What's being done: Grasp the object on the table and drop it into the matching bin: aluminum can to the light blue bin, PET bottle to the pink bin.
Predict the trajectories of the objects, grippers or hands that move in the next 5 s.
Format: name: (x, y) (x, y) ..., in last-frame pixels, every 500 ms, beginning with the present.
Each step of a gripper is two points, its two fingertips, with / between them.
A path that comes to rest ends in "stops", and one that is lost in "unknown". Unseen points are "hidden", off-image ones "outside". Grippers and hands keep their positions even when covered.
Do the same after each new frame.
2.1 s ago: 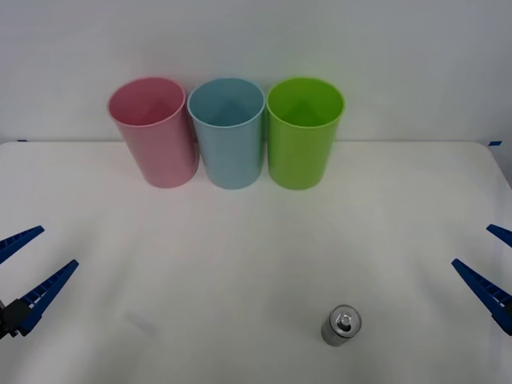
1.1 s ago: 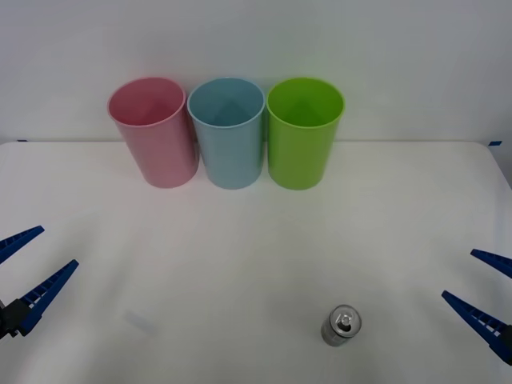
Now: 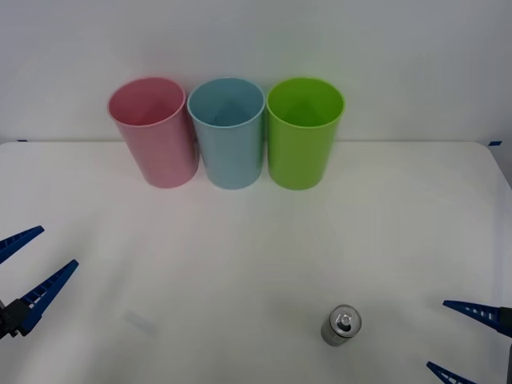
aluminum can: (341, 326) (341, 326) (341, 326) (341, 326) (341, 326) (340, 323) (338, 319) (337, 316) (338, 298) (344, 258) (345, 205)
robot's right gripper: (433, 360)/(448, 305) (407, 369)/(420, 313) (369, 360)/(386, 308) (340, 357)/(359, 307) (319, 346)/(340, 298) (310, 337)/(333, 291) (317, 323)/(328, 301) (320, 314)/(322, 311) (319, 298)/(320, 295) (322, 259)/(324, 256) (333, 197)/(335, 195)

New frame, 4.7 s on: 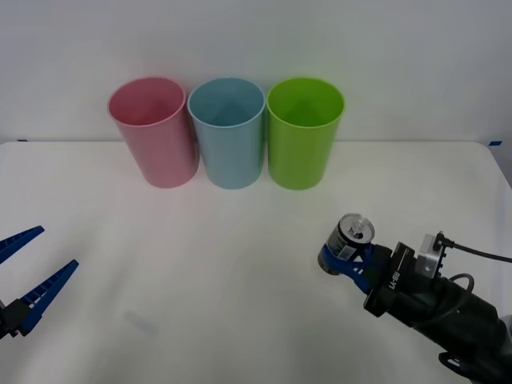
aluminum can: (346, 245) (344, 186) (341, 129) (300, 92) (260, 74) (241, 62) (233, 56) (233, 88) hidden hidden hidden
robot's right gripper: (325, 239)/(327, 236) (334, 177)/(337, 175) (319, 122)/(322, 121) (280, 85)/(283, 83) (244, 68)/(247, 66) (218, 55)/(222, 54) (224, 50)/(228, 50) (218, 53)/(231, 51) (202, 58)/(250, 49) (195, 59)/(243, 49) (223, 83)/(269, 67)

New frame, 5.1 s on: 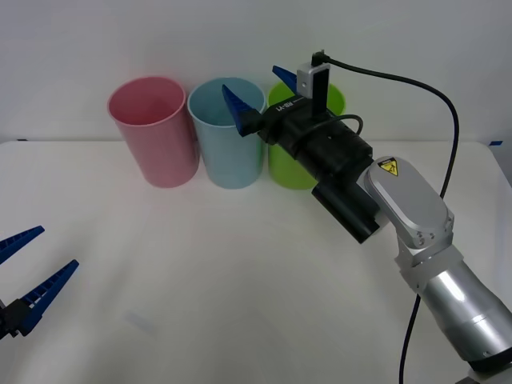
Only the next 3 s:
robot's right gripper: (227, 86)/(273, 69) (269, 131)/(311, 108) (309, 178)/(345, 146) (351, 217)/(384, 180) (396, 261)/(428, 220) (422, 287)/(456, 246) (435, 303)/(469, 261)

